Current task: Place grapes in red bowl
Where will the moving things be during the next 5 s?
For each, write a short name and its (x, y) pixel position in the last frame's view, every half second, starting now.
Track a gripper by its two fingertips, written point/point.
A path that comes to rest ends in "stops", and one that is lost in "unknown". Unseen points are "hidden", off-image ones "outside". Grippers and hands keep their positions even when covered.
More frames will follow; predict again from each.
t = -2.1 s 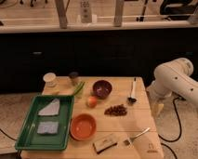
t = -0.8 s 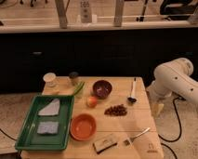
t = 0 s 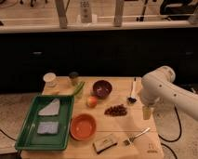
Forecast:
robot's right gripper: (146, 119)/(139, 97) (140, 121)/(133, 100) (137, 121)/(129, 102) (135, 122)/(126, 103) (133, 123)/(123, 105) (131, 124)/(121, 106) (129, 124)/(119, 106) (128, 124)/(118, 106) (127, 124)/(116, 107) (126, 124)/(116, 107) (125, 124)/(114, 107)

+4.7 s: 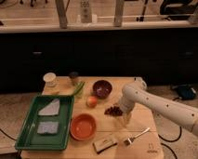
bunch of dark red grapes: (116, 111) (116, 111) (116, 112) (117, 115) (119, 115) (118, 115) (114, 114) (109, 116) (104, 117) (99, 119) (97, 120)
robot's right gripper: (126, 124)/(115, 107) (125, 124)/(114, 107) (124, 124)/(113, 108) (121, 121)/(115, 112) (120, 117)/(118, 115) (118, 115)/(116, 113) (112, 115)/(110, 113) (106, 117)/(104, 115) (101, 119)/(99, 118) (97, 121)/(95, 119) (95, 121)/(93, 120)

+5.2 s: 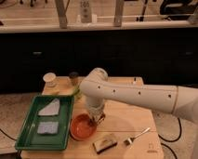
bunch of dark red grapes: (97, 120) (96, 120) (95, 120) (94, 120) (93, 120) (93, 120) stops
robot's right gripper: (95, 121)/(93, 120) (94, 121)/(91, 120) (93, 121)/(91, 120) (93, 121)/(90, 120) (92, 121)/(90, 120) (91, 122)/(89, 121) stops

